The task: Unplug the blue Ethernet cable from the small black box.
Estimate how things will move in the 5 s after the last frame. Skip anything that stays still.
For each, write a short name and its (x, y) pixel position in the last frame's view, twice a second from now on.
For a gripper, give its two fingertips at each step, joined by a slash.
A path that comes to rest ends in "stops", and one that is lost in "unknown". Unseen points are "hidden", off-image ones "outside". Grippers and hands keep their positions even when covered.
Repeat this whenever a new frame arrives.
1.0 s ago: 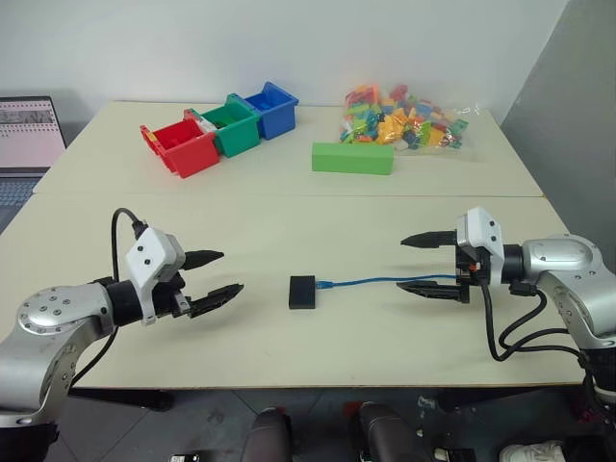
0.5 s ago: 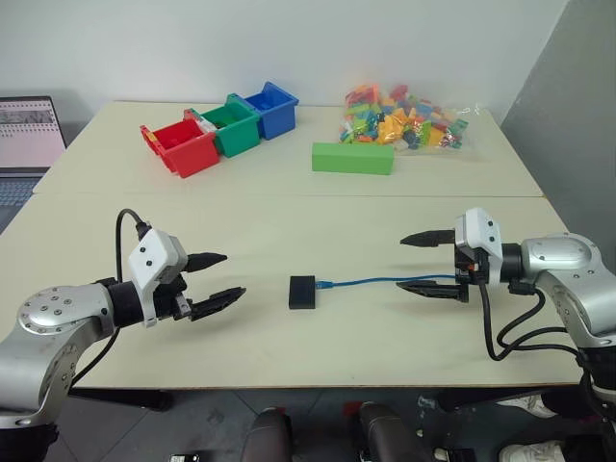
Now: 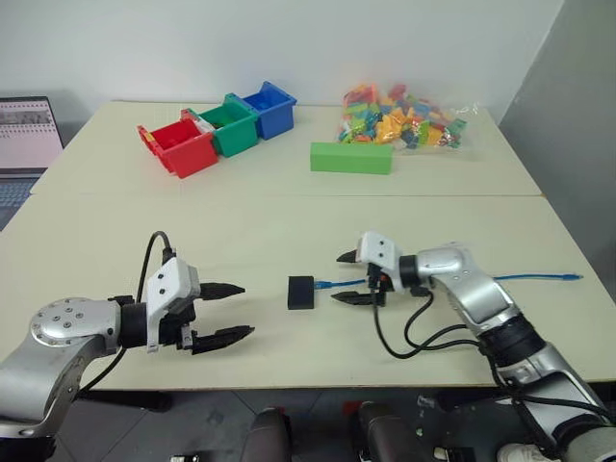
small black box: (301, 293) (301, 293) (295, 275) (280, 270) (279, 269) (277, 272) (285, 281) (287, 285) (289, 285) (288, 282) (278, 262)
blue Ethernet cable: (449, 277) (449, 277) (441, 274) (423, 264) (422, 264) (421, 265) (428, 274) (430, 275) (431, 275) (435, 275) (456, 267)
left gripper: (245, 290)/(255, 328) (249, 301)/(257, 341) (252, 292)/(264, 317) (280, 269)/(287, 278) (282, 269)/(286, 267) (279, 271)/(283, 269) (287, 283)/(290, 281) (290, 286)/(293, 284) (292, 287)/(295, 285) (291, 283)/(293, 281) (281, 262)/(283, 259)
right gripper: (336, 260)/(331, 295) (322, 274)/(320, 295) (315, 264)/(314, 269) (300, 250)/(302, 258) (299, 247)/(301, 256) (302, 232)/(307, 262) (313, 257)/(311, 283) (307, 265)/(305, 288) (309, 268)/(306, 287) (314, 270)/(312, 276) (341, 241)/(334, 249)

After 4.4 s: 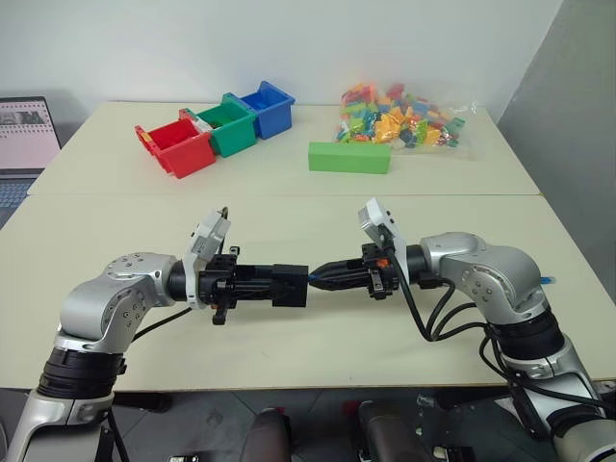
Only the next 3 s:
small black box: (290, 286) (280, 266) (271, 246) (261, 213) (241, 213) (231, 214) (229, 215)
blue Ethernet cable: (431, 276) (452, 268) (473, 260) (487, 255) stops
left gripper: (293, 287)/(295, 285) (283, 266)/(285, 264) (273, 246)/(275, 242) (263, 215)/(265, 210) (241, 213)/(248, 213) (209, 225)/(235, 230) (183, 242)/(222, 250)
right gripper: (309, 275)/(308, 282) (335, 247)/(330, 254) (362, 218)/(351, 226) (371, 183)/(349, 206) (344, 202)/(326, 230) (341, 215)/(324, 244) (359, 225)/(342, 251)

